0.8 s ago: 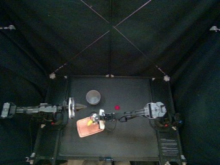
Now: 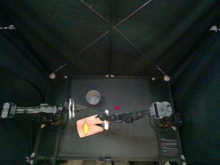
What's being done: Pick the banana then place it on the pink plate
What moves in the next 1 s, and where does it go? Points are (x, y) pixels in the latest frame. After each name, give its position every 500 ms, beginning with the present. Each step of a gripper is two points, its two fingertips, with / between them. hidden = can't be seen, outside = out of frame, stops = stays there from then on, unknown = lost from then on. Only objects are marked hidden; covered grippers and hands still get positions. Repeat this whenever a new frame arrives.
right gripper: (95, 124)/(95, 117) (111, 116)/(109, 109) (117, 115)/(117, 106)

